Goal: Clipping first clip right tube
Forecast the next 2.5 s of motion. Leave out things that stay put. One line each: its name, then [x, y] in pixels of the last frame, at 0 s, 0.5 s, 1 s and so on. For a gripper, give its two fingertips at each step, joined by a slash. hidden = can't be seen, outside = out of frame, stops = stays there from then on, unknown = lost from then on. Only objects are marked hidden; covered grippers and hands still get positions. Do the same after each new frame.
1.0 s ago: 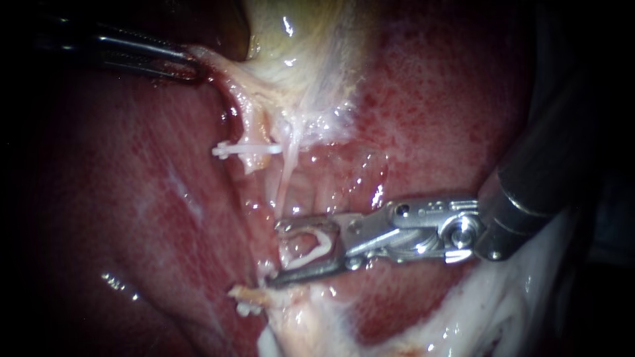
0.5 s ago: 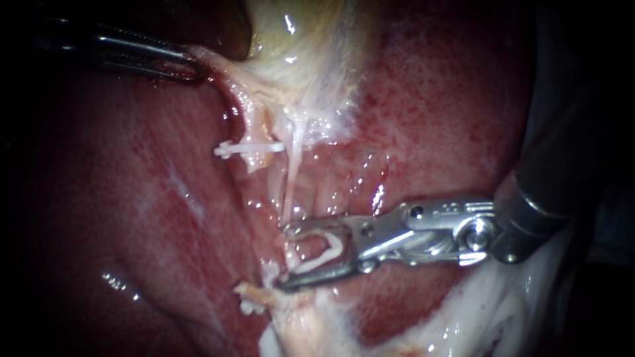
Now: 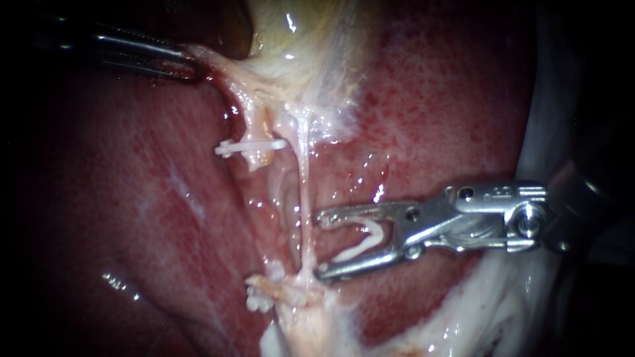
white surgical clip: [357, 239] [349, 231] [329, 236] [304, 250] [302, 263] [294, 262]
right gripper: [319, 216]/[316, 274] [313, 212]/[312, 264] [295, 219]/[294, 270] [270, 231]/[268, 285] [262, 247]/[264, 297] [252, 258]/[253, 280]

